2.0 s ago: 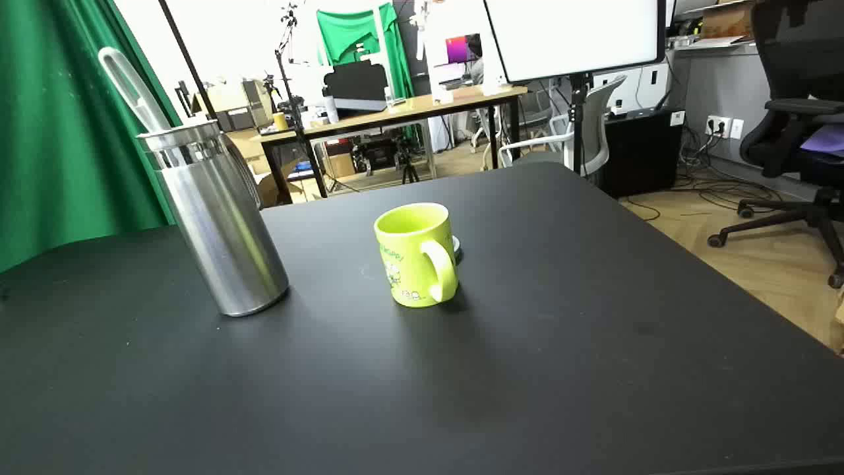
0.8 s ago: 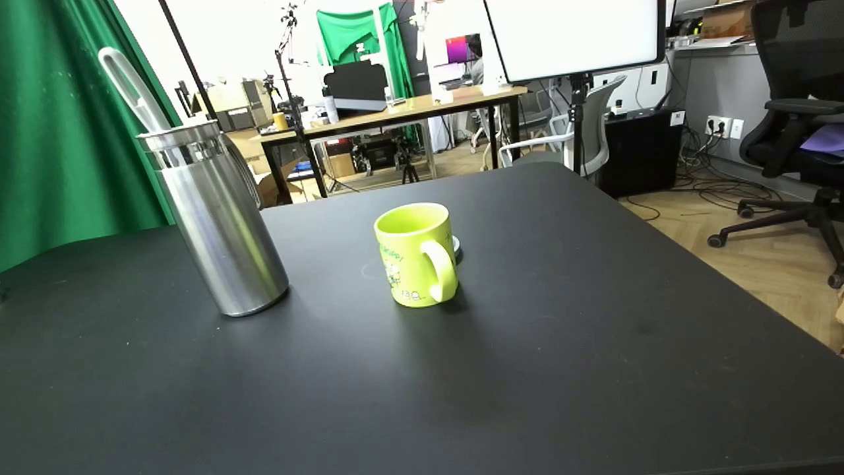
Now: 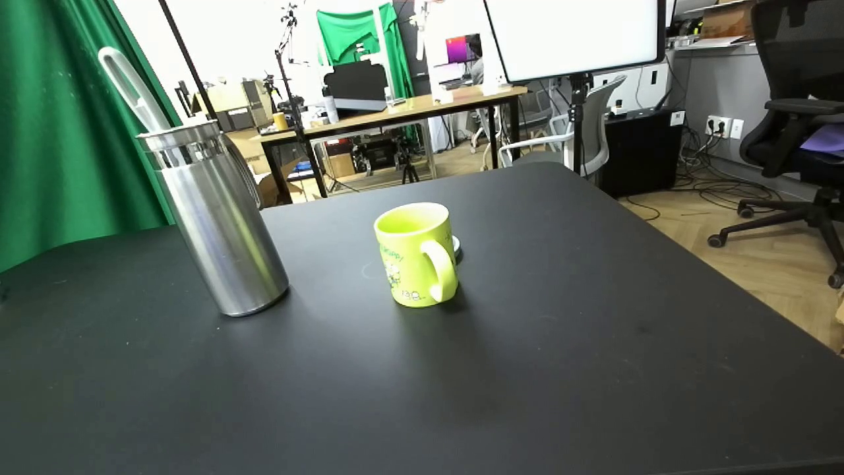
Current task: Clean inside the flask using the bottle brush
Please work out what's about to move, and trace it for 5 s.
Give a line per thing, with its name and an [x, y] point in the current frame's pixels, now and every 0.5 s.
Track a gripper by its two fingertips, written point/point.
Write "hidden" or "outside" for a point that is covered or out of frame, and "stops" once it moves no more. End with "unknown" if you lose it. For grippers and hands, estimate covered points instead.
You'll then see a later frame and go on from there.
white bottle brush: [181, 170] [181, 170] [181, 170] [181, 170] [181, 170] [181, 170] [181, 170] [181, 170] [181, 167] [179, 154] [184, 123]
black robot gripper: outside outside outside outside [105, 0]/[154, 5] [93, 23]/[148, 42] [94, 67]/[148, 77] [116, 95]/[151, 96] [134, 99]/[147, 95] [132, 77]/[142, 75] [146, 44]/[156, 43]

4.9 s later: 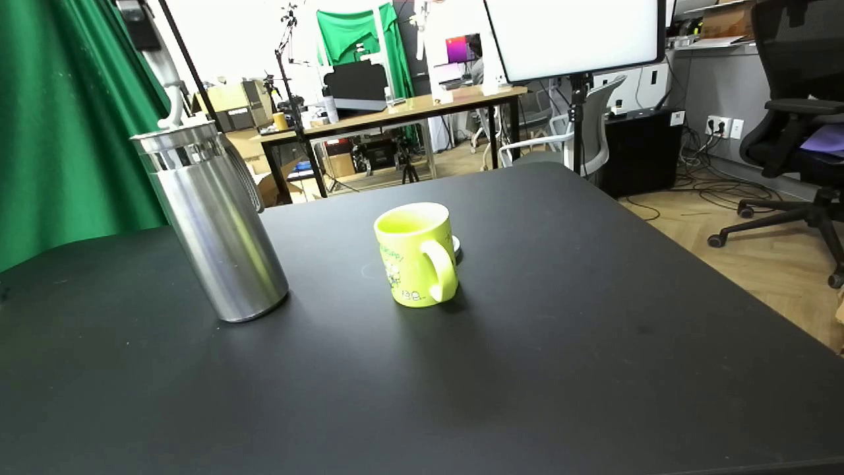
stainless steel flask: [215, 222] [216, 222] [216, 222] [216, 222] [216, 222] [224, 218] [223, 219] [207, 227] [199, 232] stops
white bottle brush: [186, 129] [169, 82] [177, 122] [191, 163] [193, 136] [177, 91] [173, 96] [188, 163] [195, 174] [177, 141] [146, 104]
black robot gripper: [148, 50]/[157, 49] [137, 3]/[147, 3] [140, 40]/[151, 39] [157, 90]/[166, 88] [157, 58]/[166, 56] [140, 3]/[151, 2] [138, 19]/[148, 19] [154, 88]/[163, 85] [164, 103]/[173, 100] [140, 61]/[151, 60] [90, 11]/[102, 9]

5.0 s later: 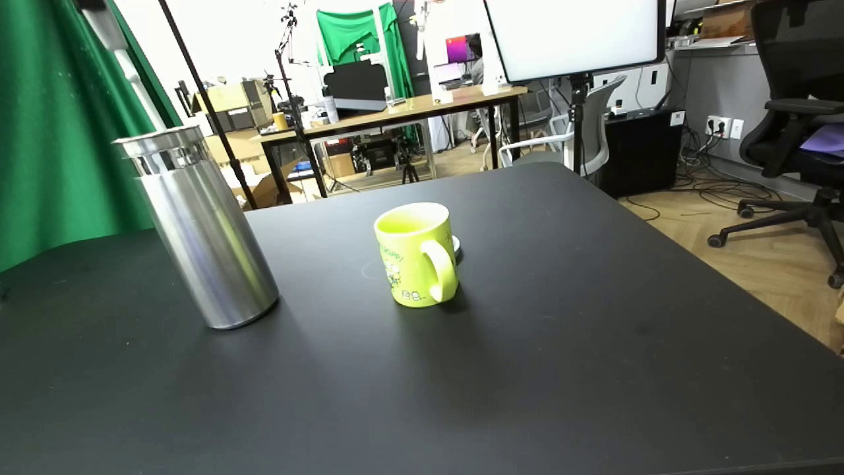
stainless steel flask: [199, 228] [183, 228] [171, 233] [169, 236] [169, 236] [169, 237] [170, 237] [170, 237] [172, 237] [178, 234] [180, 233]
white bottle brush: [146, 104] [106, 84] [110, 102] [132, 127] [155, 166] [159, 179] [133, 129] [129, 119] [144, 146] [123, 101] [126, 117]
black robot gripper: [90, 11]/[102, 9] [37, 2]/[49, 2] [48, 5]/[60, 4] [81, 33]/[92, 31] [117, 86]/[128, 83] [124, 108]/[135, 104] [89, 43]/[101, 42] [81, 29]/[92, 28] [98, 63]/[110, 61] [75, 16]/[87, 15] [76, 26]/[88, 25]

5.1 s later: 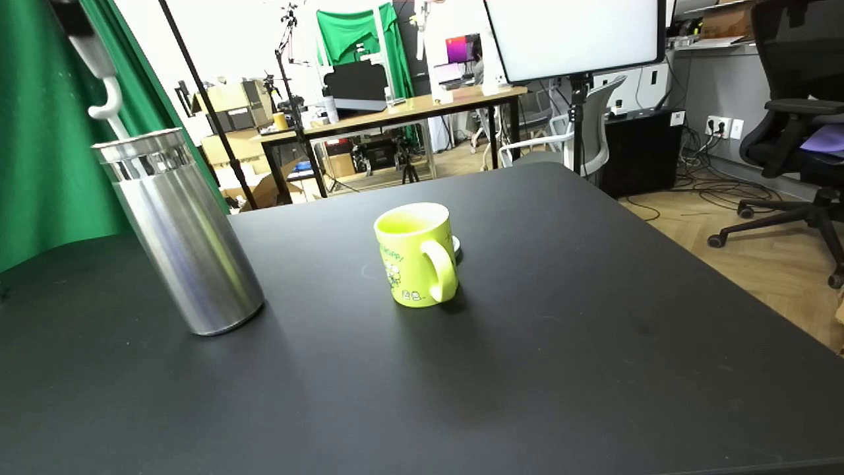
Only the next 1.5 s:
white bottle brush: [131, 129] [164, 175] [137, 106] [129, 122]
black robot gripper: [79, 37]/[91, 36] [126, 100]/[137, 96] [93, 13]/[105, 12] [80, 29]/[92, 28]

